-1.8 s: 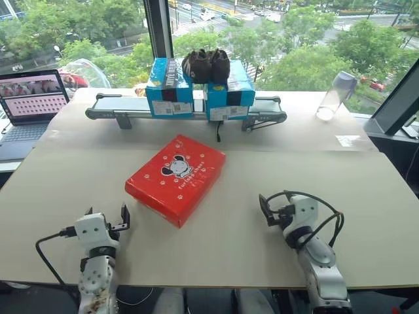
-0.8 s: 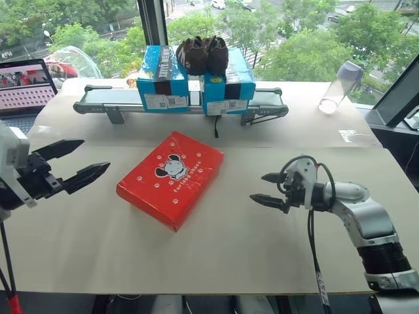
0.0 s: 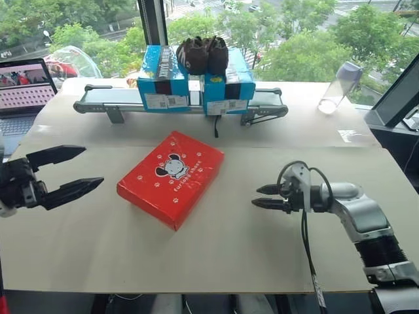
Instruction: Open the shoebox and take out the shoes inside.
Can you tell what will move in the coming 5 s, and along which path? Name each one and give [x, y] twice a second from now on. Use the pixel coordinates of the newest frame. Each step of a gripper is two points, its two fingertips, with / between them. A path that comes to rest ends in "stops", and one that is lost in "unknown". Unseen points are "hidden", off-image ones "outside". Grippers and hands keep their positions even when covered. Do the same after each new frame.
red shoebox with hinged lid: [172, 179] [172, 179] [172, 179] [172, 179] [171, 179] [157, 170] [143, 161] [134, 157] [142, 168] [146, 175] [145, 175]
left gripper: [86, 148]/[104, 179] [81, 156]/[98, 184] [76, 153]/[92, 179] [79, 155]/[94, 183] [80, 160]/[96, 188] [78, 173]/[95, 203] [76, 186]/[94, 218] [81, 183]/[99, 213] [89, 177]/[107, 208] [106, 168]/[122, 199] [110, 167]/[125, 197]
right gripper: [251, 201]/[256, 190] [250, 195]/[253, 192] [247, 194]/[249, 192] [225, 195]/[227, 193] [204, 185]/[206, 184] [155, 140]/[157, 138] [105, 94]/[107, 92] [113, 88]/[115, 86] [113, 102]/[115, 100] [166, 145]/[168, 142] [178, 162]/[176, 157]

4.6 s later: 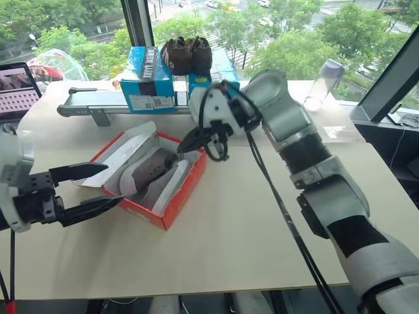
grey shoe with white sole: [168, 187] [168, 187] [168, 187] [168, 187] [164, 187] [161, 184] [160, 181] [173, 149] [228, 112] [297, 141] [290, 170]
left gripper: [109, 167]/[124, 197] [110, 167]/[125, 197] [110, 165]/[125, 196] [110, 164]/[125, 194] [111, 161]/[127, 192] [114, 160]/[130, 191] [117, 159]/[132, 189] [124, 158]/[138, 188] [137, 155]/[149, 185] [145, 153]/[155, 182] [149, 152]/[157, 181]
right gripper: [177, 152]/[179, 149] [178, 164]/[175, 158] [180, 173]/[171, 162] [183, 183]/[166, 166] [180, 181]/[165, 166] [171, 176]/[163, 164] [169, 173]/[162, 163] [182, 139]/[177, 128] [240, 106]/[238, 93] [305, 139]/[304, 127] [294, 176]/[291, 159]

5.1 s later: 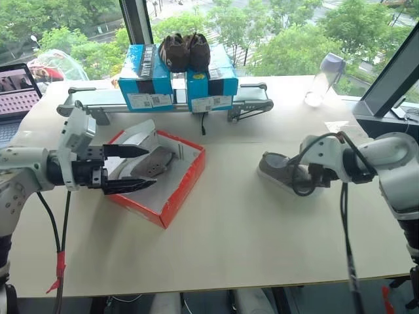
grey shoe with white sole: [147, 170] [147, 170] [147, 170] [145, 170] [141, 170] [139, 170] [137, 166] [143, 136] [212, 123] [281, 109] [298, 125]
left gripper: [149, 152]/[158, 181] [119, 150]/[133, 175] [90, 157]/[110, 182] [80, 160]/[104, 185] [80, 157]/[106, 182] [84, 155]/[109, 180] [92, 153]/[116, 177] [106, 153]/[127, 177] [121, 149]/[139, 174] [136, 146]/[152, 170] [140, 145]/[155, 170]
right gripper: [293, 181]/[289, 163] [230, 147]/[227, 115] [184, 160]/[175, 131] [165, 167]/[156, 143] [154, 170]/[149, 145] [154, 170]/[150, 155] [151, 158]/[149, 151] [154, 114]/[151, 108] [225, 107]/[223, 102] [297, 101]/[295, 96] [316, 118]/[315, 114]

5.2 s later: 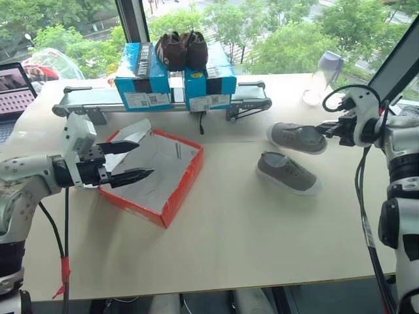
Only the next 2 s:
grey shoe with white sole: [297, 138] [308, 150] [317, 159] [318, 162] [318, 162]
left gripper: [139, 145]/[155, 170] [139, 144]/[154, 170] [104, 130]/[126, 148] [52, 153]/[84, 154] [75, 228]/[108, 223]
right gripper: [316, 130]/[315, 126] [321, 143]/[315, 138] [311, 132]/[316, 124] [296, 142]/[323, 135] [291, 200]/[319, 198]

